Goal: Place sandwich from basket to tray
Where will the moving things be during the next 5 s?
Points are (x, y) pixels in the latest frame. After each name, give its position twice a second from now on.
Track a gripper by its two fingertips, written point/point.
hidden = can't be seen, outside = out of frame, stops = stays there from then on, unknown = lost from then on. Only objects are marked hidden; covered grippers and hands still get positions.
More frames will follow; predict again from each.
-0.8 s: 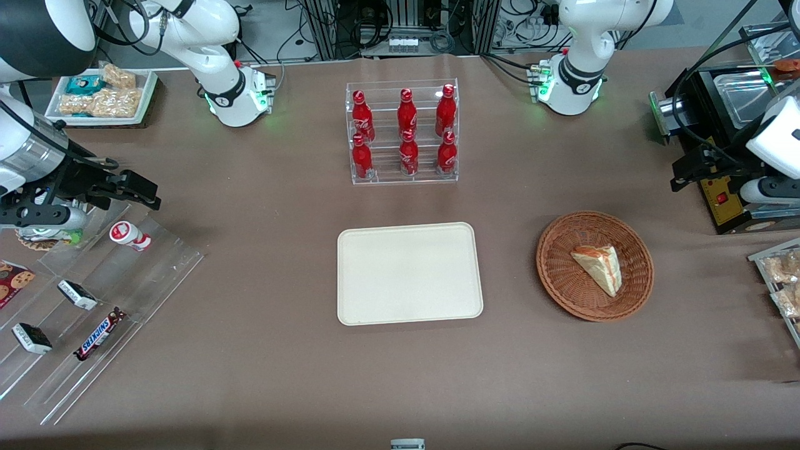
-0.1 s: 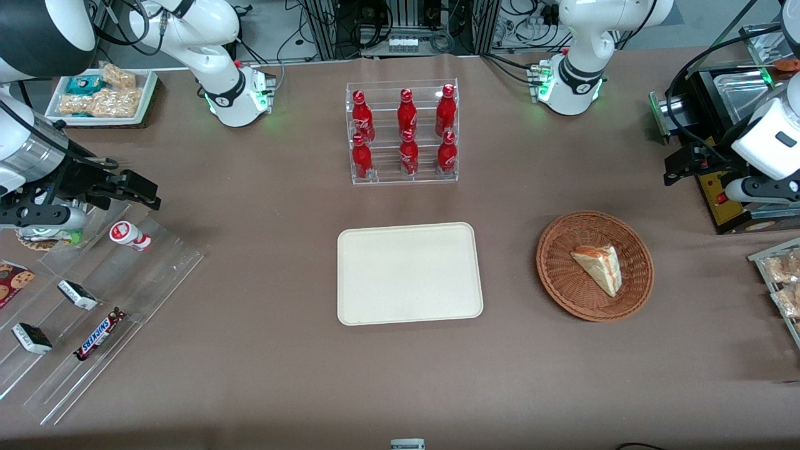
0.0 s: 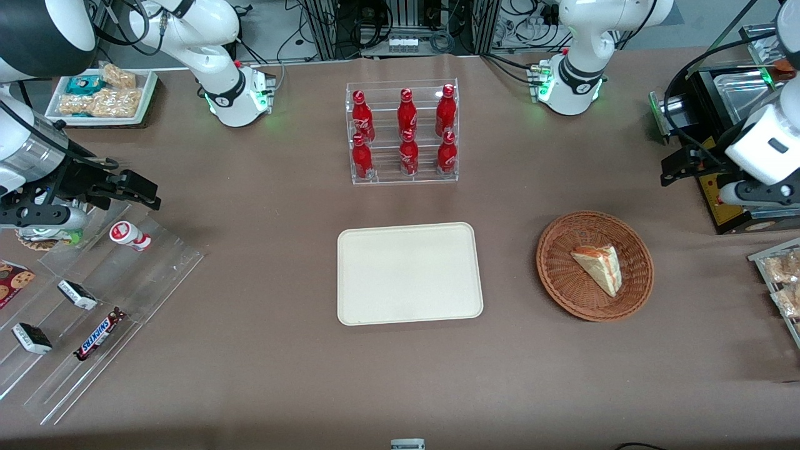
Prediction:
triangular sandwich: (600, 267) (600, 267) (600, 267) (600, 267) (600, 267) (586, 268) (517, 279) (461, 277) (410, 276) stops
gripper: (665, 182)/(717, 183) (634, 213)/(678, 213) (608, 241)/(642, 231) (605, 264)/(624, 240) (597, 271)/(609, 255) (590, 265)/(595, 260) (509, 272)/(514, 270) (422, 264)/(427, 263) (405, 268)/(414, 267) (400, 266)/(435, 259) (473, 268)/(513, 254)

